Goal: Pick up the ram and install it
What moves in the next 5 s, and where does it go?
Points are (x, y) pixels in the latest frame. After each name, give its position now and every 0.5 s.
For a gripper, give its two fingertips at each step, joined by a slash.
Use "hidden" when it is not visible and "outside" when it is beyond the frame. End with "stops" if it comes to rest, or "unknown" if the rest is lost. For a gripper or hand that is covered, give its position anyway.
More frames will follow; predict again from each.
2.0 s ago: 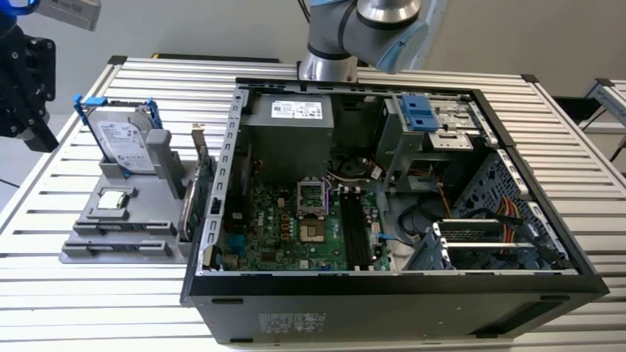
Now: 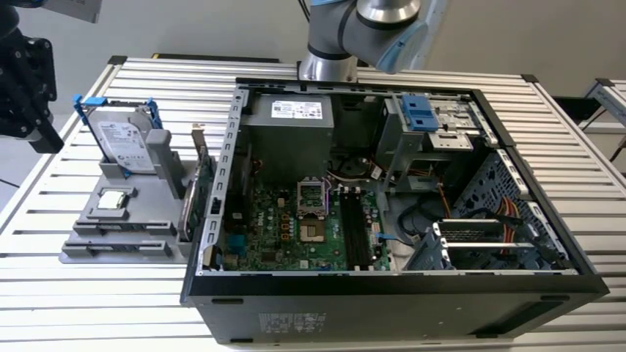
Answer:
gripper: (52, 148)/(52, 148) (60, 125)/(34, 163) (64, 112)/(24, 171) (64, 112)/(24, 171) (64, 112)/(24, 171) (67, 113)/(28, 172) (68, 114)/(29, 173) (69, 115)/(31, 174) (70, 117)/(33, 176) stops

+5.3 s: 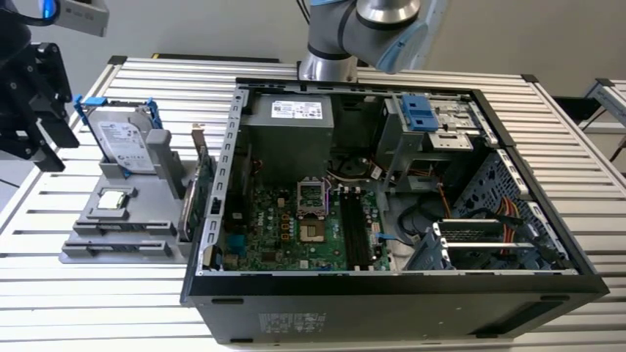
gripper: (73, 122)/(37, 180) (74, 123)/(38, 181) (76, 125)/(40, 183) (77, 126)/(41, 184) (78, 128)/(43, 186) (79, 129)/(44, 187) (80, 131)/(46, 188) (81, 132)/(47, 190) (82, 133)/(48, 191) stops

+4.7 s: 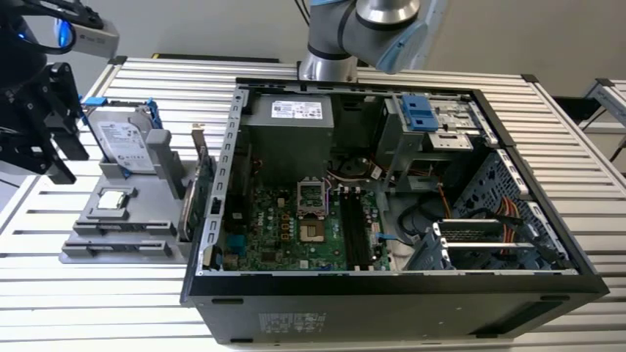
gripper: (83, 135)/(50, 193) (84, 137)/(51, 194) (85, 138)/(53, 195) (86, 139)/(54, 196) (86, 140)/(55, 197) (87, 141)/(55, 198) (87, 142)/(56, 199) stops

